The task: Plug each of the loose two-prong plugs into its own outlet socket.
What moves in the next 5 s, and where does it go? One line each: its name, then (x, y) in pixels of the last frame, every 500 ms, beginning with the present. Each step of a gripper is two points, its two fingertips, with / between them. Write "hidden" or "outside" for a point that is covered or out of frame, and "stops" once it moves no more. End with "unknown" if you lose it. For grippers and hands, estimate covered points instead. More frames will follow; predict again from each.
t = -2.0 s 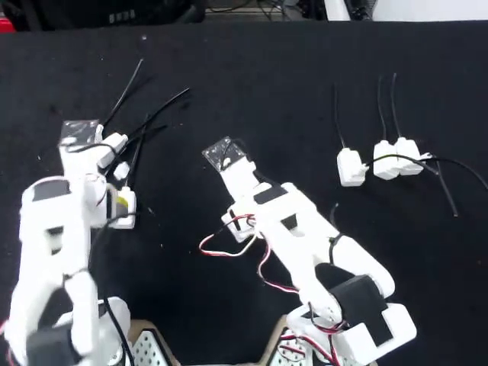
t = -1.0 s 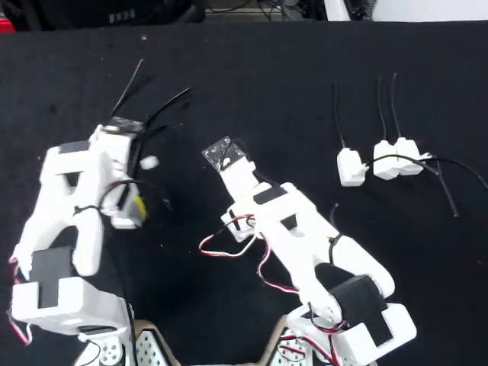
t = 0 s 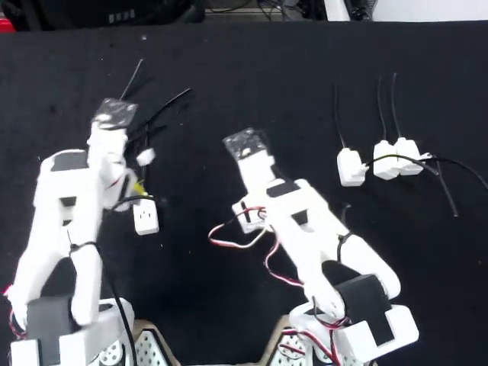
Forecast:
white outlet socket with slots facing up: (146, 215) (165, 210) (181, 205) (192, 200) (198, 197) (209, 192) (215, 186) (215, 185) (215, 185) (214, 188) (207, 207)
left gripper: (145, 197)/(120, 201) (156, 202)/(133, 205) (170, 196)/(148, 199) (188, 173)/(166, 176) (192, 177)/(171, 180) (203, 179)/(181, 181) (199, 160)/(172, 171) (170, 156)/(139, 173) (177, 140)/(145, 155) (174, 158)/(143, 177) (177, 186)/(144, 194)
right gripper: (253, 197)/(265, 191) (256, 197)/(267, 190) (262, 194)/(274, 189) (274, 191)/(287, 187) (287, 185)/(300, 182) (296, 181)/(309, 179) (298, 180)/(311, 178) stops

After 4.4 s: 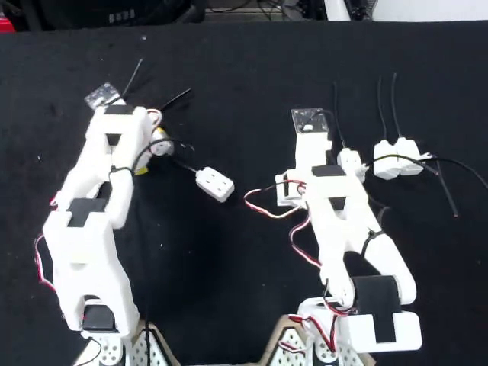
white outlet socket with slots facing up: (215, 184) (208, 203) (202, 222) (214, 234) (238, 235) stops
left gripper: (173, 153)/(143, 173) (176, 181)/(144, 190) (179, 209)/(145, 208) (197, 229)/(161, 223) (201, 213)/(167, 218) (160, 176)/(128, 198) (144, 198)/(111, 217) (130, 202)/(94, 213) (118, 190)/(83, 193) (111, 197)/(80, 195) (110, 197)/(85, 195)

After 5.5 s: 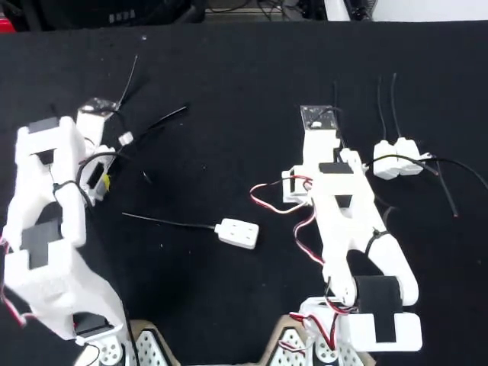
white two-prong plug with black cord: hidden hidden (193, 213) (193, 213) (193, 213) (193, 213) hidden (198, 184) (234, 188) (190, 208) (187, 216)
left gripper: (105, 192)/(90, 191) (161, 197)/(146, 199) (182, 204)/(159, 207) (164, 206)/(143, 210) (125, 204)/(113, 210) (110, 201)/(102, 207) (109, 201)/(102, 207) (108, 201)/(101, 207) (120, 201)/(114, 206) (128, 187)/(125, 193) (156, 192)/(153, 199)
right gripper: (305, 176)/(318, 175) (316, 175)/(329, 175) (316, 175)/(329, 175) (276, 186)/(287, 177) (217, 205)/(225, 185) (198, 222)/(199, 201) (196, 215)/(197, 199) (201, 190)/(205, 179) (233, 195)/(240, 185) (185, 215)/(194, 205) (180, 224)/(190, 212)

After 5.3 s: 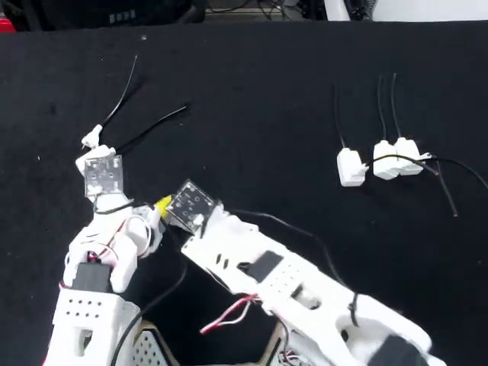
left gripper: (173, 195)/(169, 203) (173, 193)/(171, 204) (172, 193)/(170, 204) (172, 192)/(169, 202) (169, 202)/(166, 209) (127, 194)/(129, 203) (118, 192)/(122, 202) stops
right gripper: (177, 229)/(187, 217) (175, 230)/(185, 219) (175, 230)/(185, 219) (175, 228)/(185, 218) (179, 225)/(194, 215) (203, 263)/(208, 252) (200, 255)/(202, 244) (198, 250)/(201, 239) (206, 243)/(208, 232) (198, 233)/(203, 222) (213, 268)/(217, 257)

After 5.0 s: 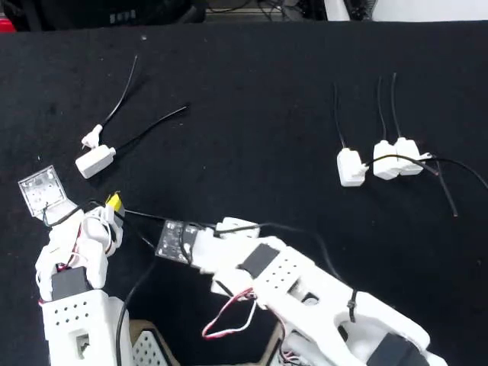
white two-prong plug with black cord: hidden hidden hidden hidden (206, 247) hidden hidden hidden (209, 271) hidden hidden
right gripper: (213, 268)/(217, 257) (207, 274)/(210, 262) (206, 270)/(209, 258) (207, 261)/(210, 249) (206, 251)/(210, 240) (202, 249)/(207, 237) (201, 253)/(205, 241) (202, 257)/(205, 246) (206, 274)/(210, 263) (205, 279)/(210, 268) (204, 281)/(208, 270)

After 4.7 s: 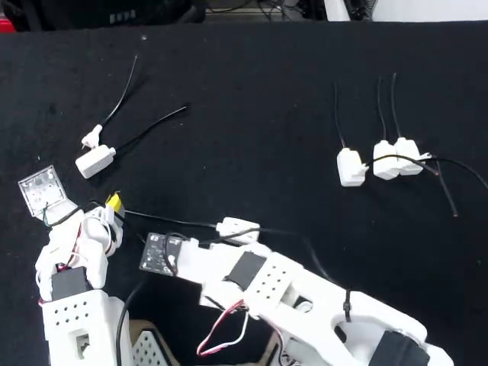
left gripper: (118, 192)/(122, 202) (118, 192)/(122, 202) (118, 192)/(122, 202) (118, 192)/(122, 202) (118, 192)/(122, 202) (118, 192)/(122, 202) (113, 192)/(118, 202) (108, 192)/(112, 202) (99, 192)/(104, 201) (82, 193)/(88, 202) (82, 193)/(88, 202)
right gripper: (203, 281)/(207, 269) (205, 281)/(208, 270) (203, 284)/(206, 272) (205, 269)/(209, 258) (202, 267)/(206, 255) (198, 264)/(203, 253) (196, 269)/(200, 257) (194, 275)/(198, 263) (194, 277)/(198, 266) (201, 266)/(204, 254) (198, 260)/(201, 249)

